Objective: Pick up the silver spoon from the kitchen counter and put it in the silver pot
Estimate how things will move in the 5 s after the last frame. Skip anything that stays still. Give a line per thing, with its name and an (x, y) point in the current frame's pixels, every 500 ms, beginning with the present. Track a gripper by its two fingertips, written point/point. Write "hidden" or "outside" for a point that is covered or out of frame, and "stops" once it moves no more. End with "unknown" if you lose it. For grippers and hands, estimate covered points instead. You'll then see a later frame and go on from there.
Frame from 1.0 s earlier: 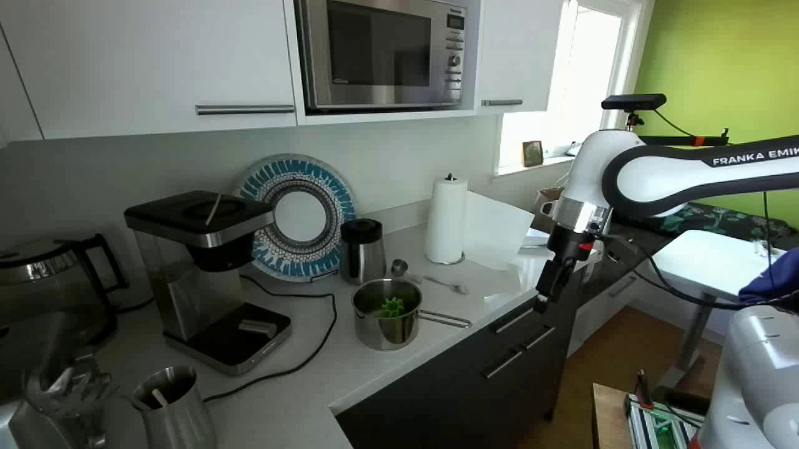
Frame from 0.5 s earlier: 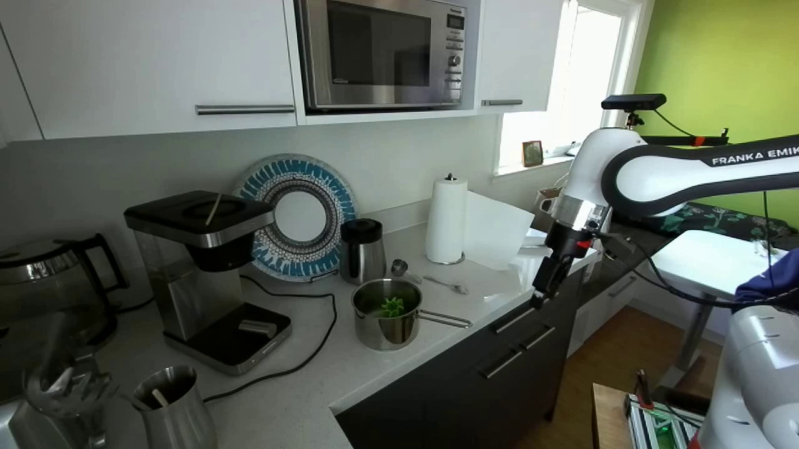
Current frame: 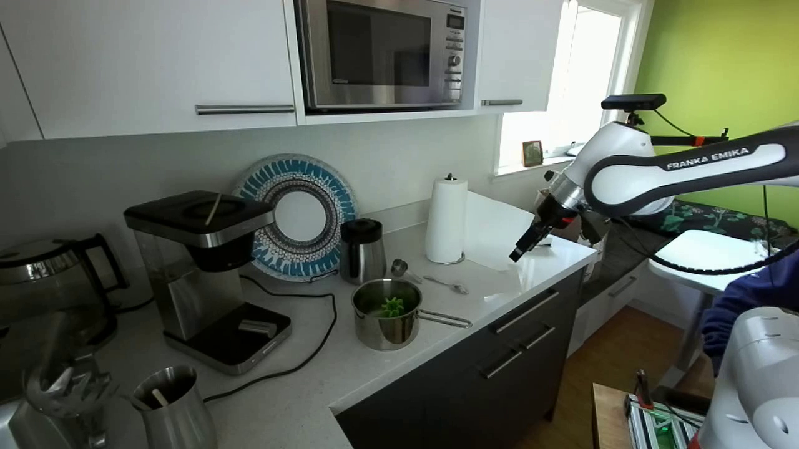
gripper: (525, 250)/(512, 261) (523, 259)/(507, 267) (516, 257)/(501, 264) (502, 255)/(491, 257) (488, 257)/(475, 265) (485, 256)/(472, 265) (478, 271)/(462, 281) (472, 267)/(454, 276) (461, 265)/(440, 271) (469, 276)/(451, 283) (464, 282)/(450, 288)

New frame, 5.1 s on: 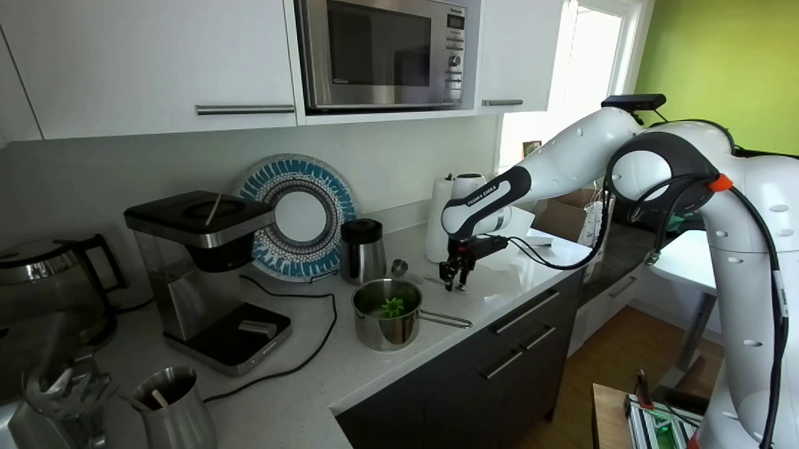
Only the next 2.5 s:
silver spoon: (447, 284) (452, 284) (447, 279) (430, 266) (415, 272) (400, 273)
gripper: (462, 283)/(449, 290) (457, 287)/(455, 288) (454, 286)/(452, 287) (432, 264)/(430, 265) (417, 274)/(416, 275) (405, 278)/(404, 279)

